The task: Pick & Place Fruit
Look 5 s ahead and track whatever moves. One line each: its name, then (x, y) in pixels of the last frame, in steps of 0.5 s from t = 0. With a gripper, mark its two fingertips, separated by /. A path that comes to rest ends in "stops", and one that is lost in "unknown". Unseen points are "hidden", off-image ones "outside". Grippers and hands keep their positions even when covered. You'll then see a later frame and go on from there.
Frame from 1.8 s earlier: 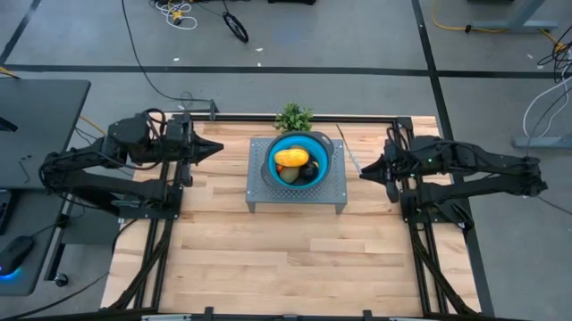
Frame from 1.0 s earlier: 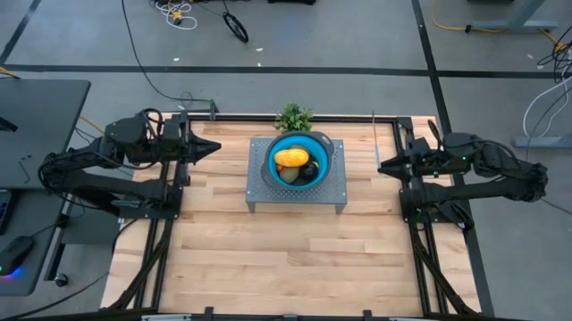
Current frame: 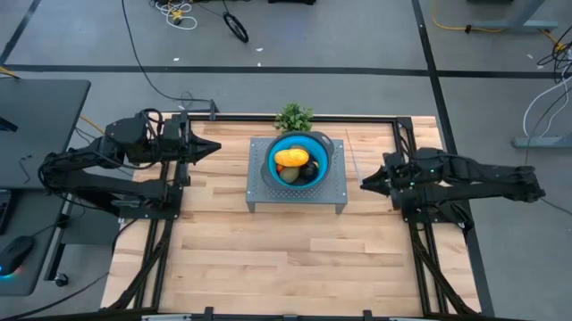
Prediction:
knife with light blue handle: (355, 161) (355, 156) (352, 157) (347, 161) (341, 166) (340, 165) (341, 164) (343, 164) (339, 167) stops
robot's right gripper: (361, 186)/(361, 183) (358, 185)/(358, 182) (357, 181)/(357, 181) (355, 183)/(356, 183) (343, 187)/(344, 187) (339, 187)/(340, 187) (342, 186)/(343, 187) (342, 186)/(344, 187) (337, 190)/(339, 191) stops

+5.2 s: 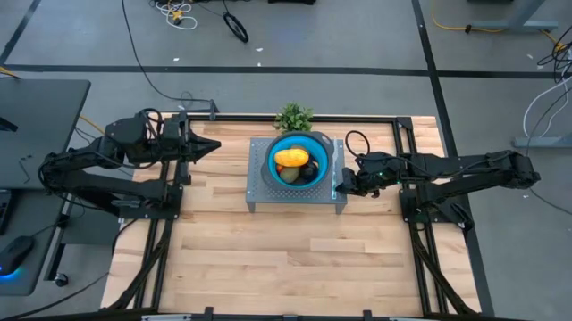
robot's left gripper: (221, 144)/(221, 144) (221, 144)/(221, 144) (221, 144)/(221, 144) (221, 144)/(221, 144) (221, 144)/(221, 144) (221, 142)/(221, 143) (219, 140)/(219, 140) (215, 138)/(216, 139) (215, 138)/(215, 138) (213, 139)/(213, 139) (209, 138)/(209, 139)
robot's right gripper: (336, 189)/(340, 191) (333, 186)/(335, 187) (336, 172)/(337, 173) (338, 170)/(339, 170) (342, 166)/(342, 166) (355, 160)/(355, 159) (373, 154)/(373, 153) (372, 162)/(372, 162) (373, 170)/(373, 170) (369, 183)/(369, 182) (363, 193)/(363, 192)

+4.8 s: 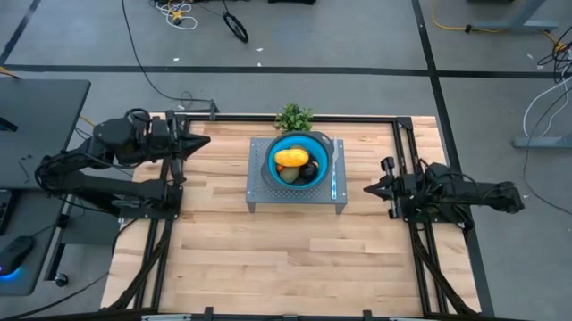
robot's left gripper: (211, 139)/(211, 139) (207, 135)/(207, 136) (207, 135)/(207, 135) (204, 151)/(204, 151) (191, 160)/(191, 161) (215, 174)/(215, 175) (225, 187)/(225, 187) stops

